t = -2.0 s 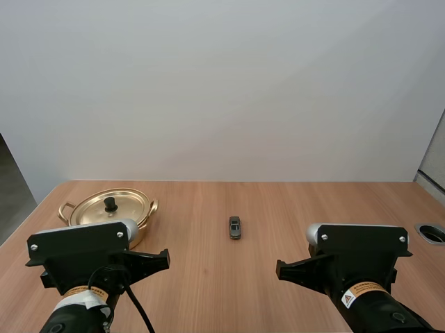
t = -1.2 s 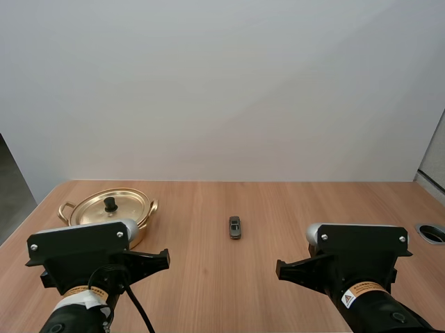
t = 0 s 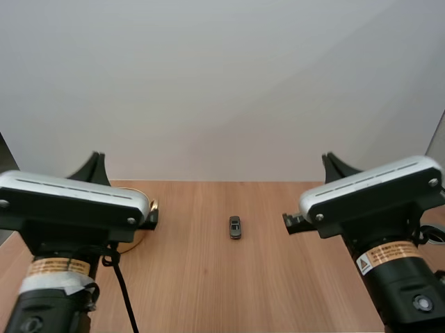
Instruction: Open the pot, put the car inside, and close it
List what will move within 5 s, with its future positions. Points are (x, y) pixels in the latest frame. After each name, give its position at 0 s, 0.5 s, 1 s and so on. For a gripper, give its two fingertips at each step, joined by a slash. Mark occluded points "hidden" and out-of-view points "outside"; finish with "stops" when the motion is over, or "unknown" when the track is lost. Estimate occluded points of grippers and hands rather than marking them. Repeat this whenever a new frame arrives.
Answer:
gold pot lid with black knob: (110, 212) (110, 212) (110, 212) (110, 212) (110, 212) (110, 212) (110, 212) (110, 212) (112, 213) (99, 172) (65, 117)
robot's left gripper: (100, 160)/(100, 160) (79, 84)/(79, 84) (71, 110)/(112, 123) (84, 215)/(124, 223) (96, 177)/(132, 185) (100, 196)/(134, 202) (91, 194)/(125, 199) (97, 197)/(128, 203) (110, 199)/(123, 200) (98, 154)/(112, 155) (60, 89)/(81, 93)
robot's right gripper: (330, 158)/(330, 158) (339, 84)/(339, 84) (293, 110)/(311, 106) (249, 173)/(283, 167) (247, 188)/(281, 182) (247, 190)/(282, 184) (246, 190)/(280, 184) (244, 189)/(279, 183) (243, 189)/(278, 183) (245, 184)/(280, 178) (238, 197)/(267, 193)

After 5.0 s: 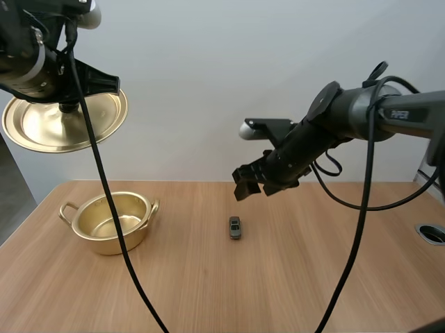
gold pot lid with black knob: (65, 117) (66, 131) (66, 131) (66, 132) (67, 130) (41, 129) (11, 123) (0, 99) (0, 105) (0, 108) (0, 111)
small dark toy car: (235, 228) (235, 228) (235, 228) (234, 228) (231, 226) (195, 203) (154, 184) (130, 204) (120, 234) (112, 242) (115, 251)
gold pot with two handles: (111, 223) (111, 223) (111, 223) (111, 223) (111, 223) (111, 223) (111, 223) (112, 227) (118, 246) stops
robot's left gripper: (60, 89)/(81, 93) (58, 101)/(82, 104) (59, 102)/(83, 105) (60, 104)/(83, 107) (59, 97)/(83, 102) (52, 105)/(78, 110) outside outside outside outside outside
robot's right gripper: (238, 197)/(267, 193) (233, 232)/(259, 231) (220, 229)/(244, 226) (221, 238)/(245, 234) (233, 241)/(244, 239) (209, 191)/(220, 189) (152, 199)/(162, 194) (130, 202)/(140, 194) (114, 217)/(124, 209) (109, 222)/(118, 214) (108, 219)/(118, 211)

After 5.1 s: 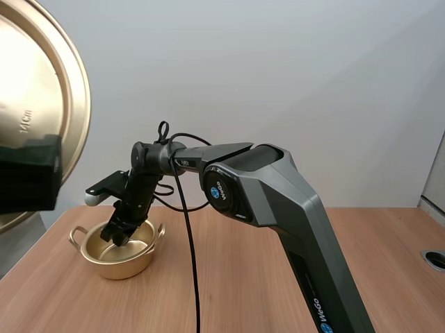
gold pot lid with black knob: (0, 111) (0, 112) (0, 132) (65, 178) (98, 202) (109, 216) (112, 216) stops
small dark toy car: (116, 253) (116, 254) (111, 234) (110, 229) (110, 232) hidden hidden hidden hidden hidden hidden
gold pot with two handles: (119, 248) (118, 246) (112, 226) (111, 221) (111, 223) stops
robot's left gripper: outside outside outside (71, 173)/(90, 176) (96, 179)/(111, 182) (110, 200)/(123, 202) (111, 201)/(124, 203) (107, 196)/(128, 202) (101, 173)/(132, 185) (92, 146)/(126, 158) (88, 83)/(97, 84)
robot's right gripper: (110, 219)/(119, 211) (104, 210)/(124, 192) (161, 123)/(183, 103) (271, 42)/(308, 23) outside outside outside outside outside outside (319, 31)/(326, 29)

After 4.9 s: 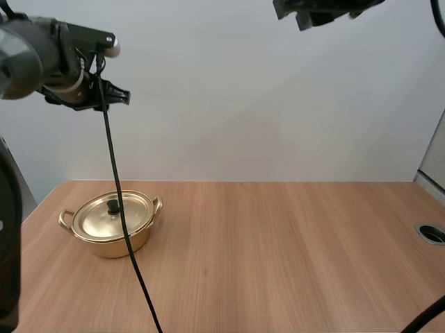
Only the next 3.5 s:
robot's left gripper: (81, 97)/(110, 103) (115, 62)/(115, 62) (93, 79)/(93, 79) (81, 114)/(81, 114) (133, 227)/(133, 227) (134, 233)/(135, 233) stops
robot's right gripper: (301, 18)/(332, 7) (338, 67)/(338, 67) (322, 114)/(322, 114) (306, 196)/(306, 196) (305, 250)/(305, 250) (303, 255)/(303, 255) (312, 254)/(312, 254) (325, 248)/(325, 248)

